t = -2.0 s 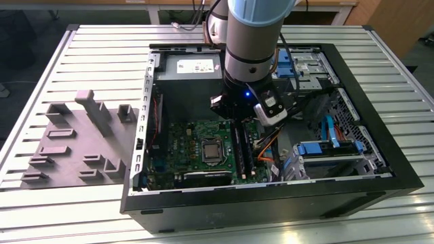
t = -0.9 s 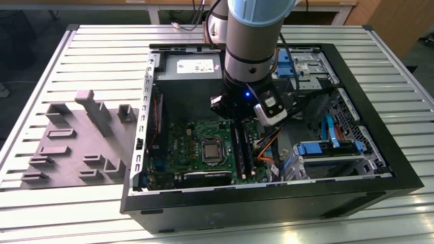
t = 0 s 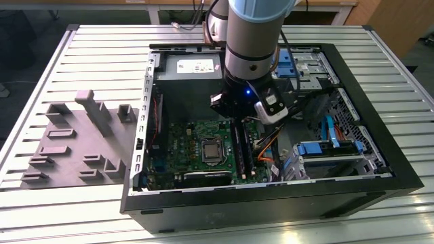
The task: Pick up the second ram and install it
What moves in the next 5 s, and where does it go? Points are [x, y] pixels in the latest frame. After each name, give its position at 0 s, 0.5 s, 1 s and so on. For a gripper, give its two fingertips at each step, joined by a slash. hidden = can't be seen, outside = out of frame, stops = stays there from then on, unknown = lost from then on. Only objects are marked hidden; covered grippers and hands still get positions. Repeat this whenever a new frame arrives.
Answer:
gripper: [238, 125]/[238, 125] [238, 124]/[238, 124] [238, 124]/[238, 124] [238, 124]/[238, 124] [238, 125]/[238, 125] [239, 126]/[238, 126] [239, 127]/[238, 127] [239, 128]/[239, 128] [241, 134]/[241, 134] [242, 135]/[241, 135] [243, 142]/[243, 142]

